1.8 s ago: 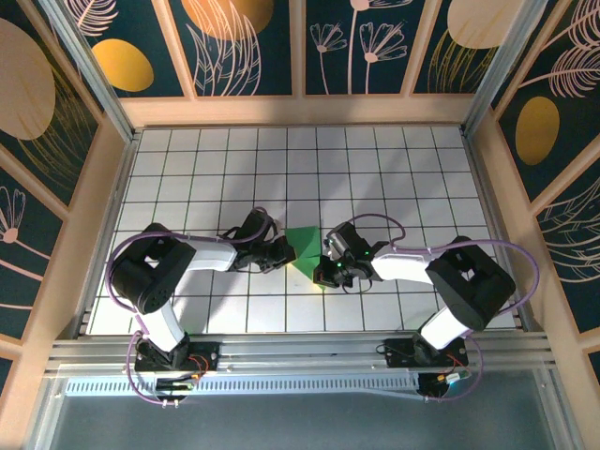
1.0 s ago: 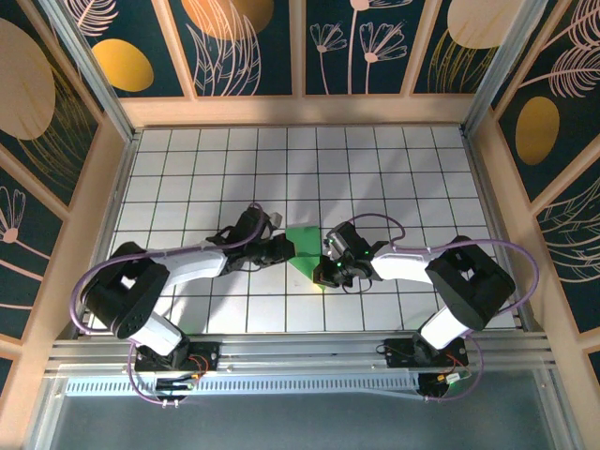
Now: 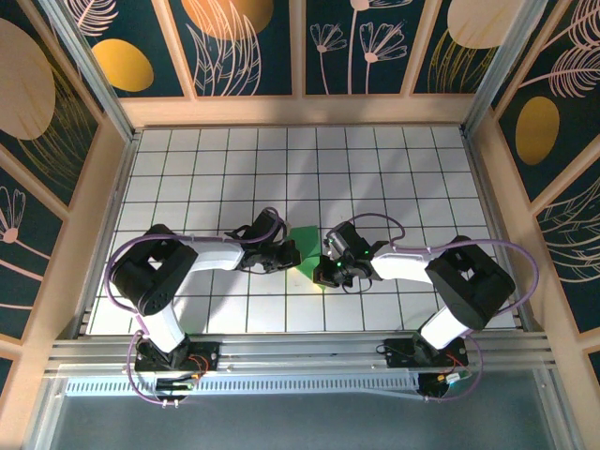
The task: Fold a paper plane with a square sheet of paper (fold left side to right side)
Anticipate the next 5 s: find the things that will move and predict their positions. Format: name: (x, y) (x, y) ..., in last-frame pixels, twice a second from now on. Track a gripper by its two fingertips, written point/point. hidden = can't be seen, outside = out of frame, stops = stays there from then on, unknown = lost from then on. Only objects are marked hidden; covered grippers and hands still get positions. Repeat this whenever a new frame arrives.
robot's left gripper: (299, 262)/(299, 262) (300, 261)/(300, 261) (300, 261)/(300, 261) (299, 261)/(299, 261) (300, 261)/(300, 261) (300, 261)/(300, 261) (283, 238)/(292, 234) (273, 245)/(282, 240) (273, 245)/(285, 237) (282, 246)/(293, 236) (294, 242)/(301, 235)
robot's right gripper: (316, 282)/(316, 282) (313, 279)/(314, 279) (306, 273)/(306, 273) (305, 272)/(305, 272) (317, 285)/(317, 285) (335, 291)/(336, 291) (321, 256)/(332, 257) (315, 257)/(323, 257) (318, 255)/(318, 255) (323, 249)/(323, 249) (323, 250)/(324, 250)

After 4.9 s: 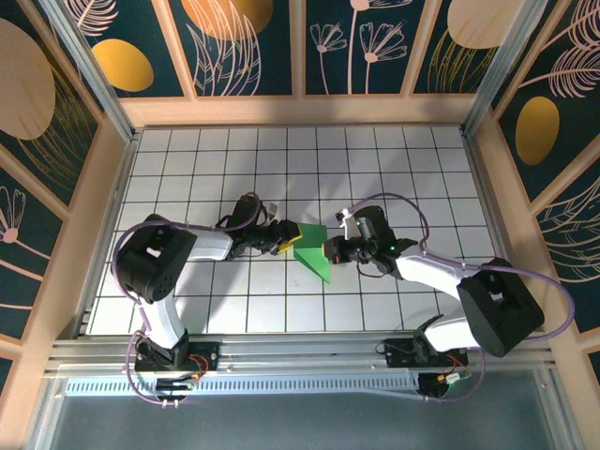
green paper sheet: (312, 248) (310, 248) (307, 248) (303, 248) (301, 247) (301, 247) (301, 247) (300, 248) (297, 252) (296, 255) (299, 257)
robot's left gripper: (293, 242)/(301, 235) (297, 239)/(297, 239) (292, 237)/(292, 237) (294, 236)/(294, 236) (294, 236)/(294, 236) (295, 235)/(295, 235) (295, 235)/(295, 235) (292, 238)/(296, 234) (266, 225)/(277, 215) (261, 251)/(271, 244) (277, 263)/(287, 257)
robot's right gripper: (323, 249)/(323, 249) (325, 250)/(325, 250) (330, 236)/(341, 237) (310, 273)/(325, 270) (308, 273)/(319, 269) (313, 273)/(321, 270) (312, 274)/(319, 271) (317, 274)/(317, 274) (315, 277)/(315, 277) stops

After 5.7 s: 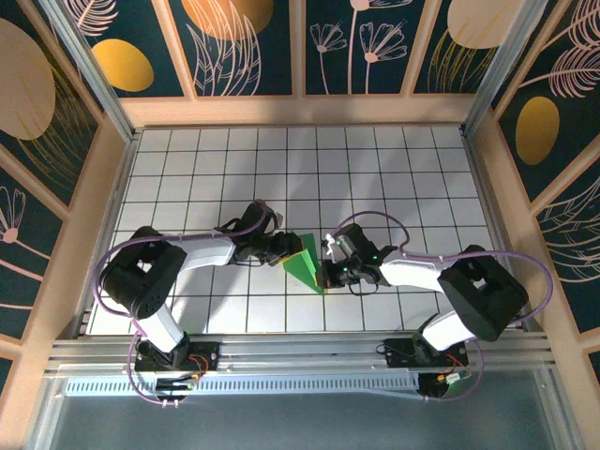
robot's left gripper: (291, 256)/(301, 250) (292, 255)/(304, 249) (292, 255)/(304, 249) (292, 255)/(304, 249) (292, 255)/(304, 250) (292, 255)/(304, 250) (292, 255)/(304, 250) (292, 255)/(304, 250) (292, 255)/(304, 250) (292, 254)/(304, 249) (286, 240)/(299, 236)
robot's right gripper: (316, 281)/(317, 281) (316, 281)/(316, 281) (314, 281)/(317, 280) (313, 266)/(322, 266) (312, 261)/(319, 262) (313, 263)/(316, 263) stops

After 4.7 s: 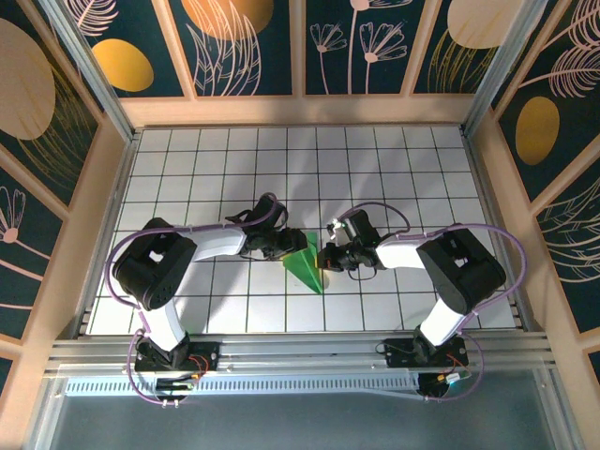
robot's left gripper: (290, 252)/(304, 247) (295, 238)/(302, 236) (304, 252)/(309, 251) stops
robot's right gripper: (317, 265)/(317, 265) (316, 265)/(317, 265) (316, 265)/(316, 265) (316, 265)/(316, 265) (320, 255)/(325, 255) (314, 272)/(314, 272) (310, 282)/(310, 282) (307, 285)/(307, 285) (311, 274)/(311, 274) (319, 279)/(321, 279) (319, 287)/(321, 287)

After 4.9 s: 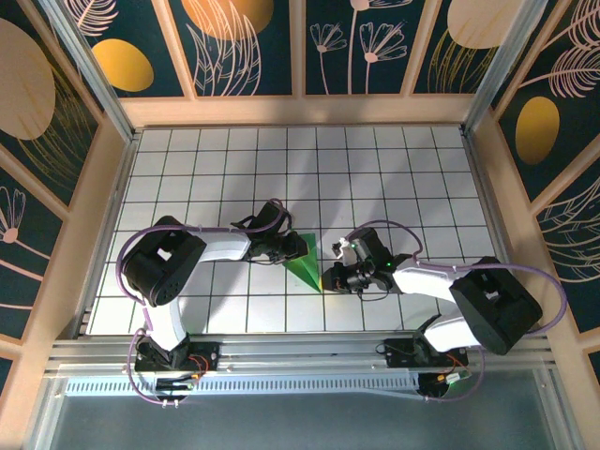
robot's right gripper: (320, 287)/(321, 287) (320, 287)/(320, 287) (318, 290)/(318, 290) (316, 293)/(316, 293) (316, 293)/(317, 293) (316, 295)/(318, 295) (316, 295)/(319, 296) (314, 279)/(316, 279) (306, 281)/(307, 281) (308, 288)/(310, 288) (310, 291)/(311, 291)

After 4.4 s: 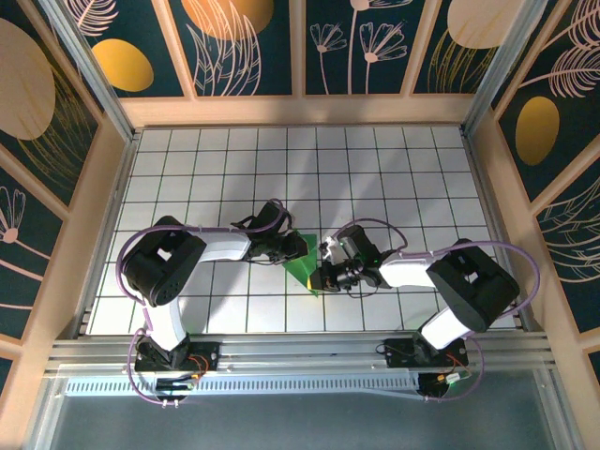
robot's right gripper: (308, 287)/(309, 287) (310, 290)/(311, 291) (310, 292)/(311, 292) (311, 292)/(312, 292) (311, 293)/(312, 293) (310, 294)/(312, 295) (312, 303)/(313, 304) (314, 284)/(314, 284) stops

